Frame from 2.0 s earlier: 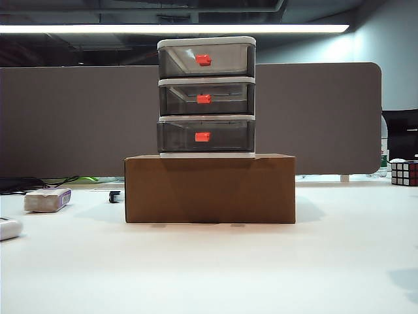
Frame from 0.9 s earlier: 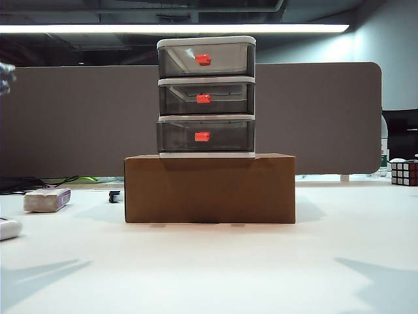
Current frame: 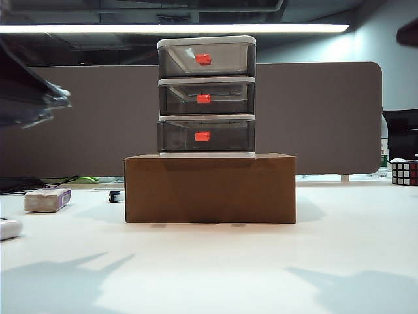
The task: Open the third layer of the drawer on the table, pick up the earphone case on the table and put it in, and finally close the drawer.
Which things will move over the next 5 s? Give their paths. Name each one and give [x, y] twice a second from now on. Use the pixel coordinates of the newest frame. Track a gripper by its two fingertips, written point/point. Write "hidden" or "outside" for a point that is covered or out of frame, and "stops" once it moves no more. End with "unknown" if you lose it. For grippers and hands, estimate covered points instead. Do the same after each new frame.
robot's left gripper: [49, 110]/[67, 98] [118, 124]/[139, 114] [163, 118]/[186, 109] [191, 145]/[221, 142] [184, 138]/[213, 135] [189, 140]/[218, 137] [191, 140]/[218, 137] [195, 140]/[214, 138] [200, 141]/[215, 140] [201, 140]/[206, 139] [215, 139]/[220, 139]
robot's right gripper: [397, 39]/[397, 39] [378, 79]/[378, 79] [352, 77]/[352, 77] [292, 77]/[292, 77] [272, 84]/[272, 84] [267, 63]/[267, 63] [239, 64]/[239, 64] [229, 64]/[229, 64] [229, 60]/[229, 60] [226, 74]/[226, 74] [228, 80]/[228, 80]

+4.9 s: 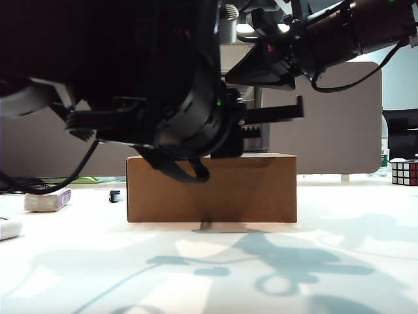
white earphone case: [7, 229] [7, 229] [7, 229] [7, 229] [7, 229] [7, 229] [7, 229] [7, 229] [7, 229] [7, 228] [6, 212]
robot's left gripper: [214, 139]/[219, 138] [206, 140]/[228, 139] [153, 89]/[198, 87] [29, 121]/[61, 118] outside outside/[17, 215] outside outside/[2, 228] outside/[14, 240] outside/[11, 241] outside/[9, 236]

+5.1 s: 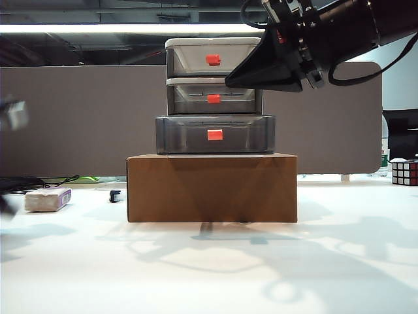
white earphone case: [5, 207] [76, 103] [181, 69] [203, 95] [212, 141] [212, 141] [211, 141] [211, 141] [212, 142] [216, 142] [217, 142]
robot's left gripper: outside/[12, 218] [82, 91]/[93, 95] [182, 63]/[194, 66] [207, 94]/[225, 97] [203, 97]/[210, 96] [180, 117]/[181, 116] [186, 136]/[188, 136] [200, 134]/[202, 135] [206, 137]/[209, 138] [201, 129]/[204, 130] [30, 71]/[32, 70]
robot's right gripper: [227, 82]/[227, 82] [228, 75]/[228, 75] [232, 53]/[232, 53] [234, 46]/[234, 46] [234, 45]/[234, 45] [235, 43]/[235, 43] [238, 38]/[238, 38] [239, 34]/[239, 34] [243, 41]/[243, 41] [274, 4]/[274, 4] [417, 23]/[417, 23]

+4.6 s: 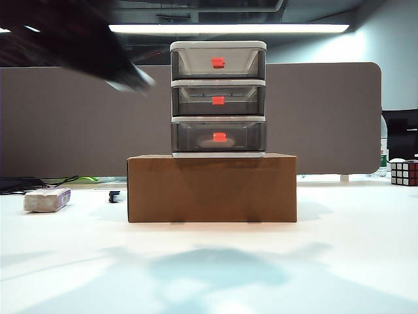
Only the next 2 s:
robot's left gripper: [155, 94]/[158, 95] [23, 86]/[25, 85] [3, 109]/[6, 109] outside outside
robot's right gripper: outside outside [415, 101]/[415, 101] outside outside

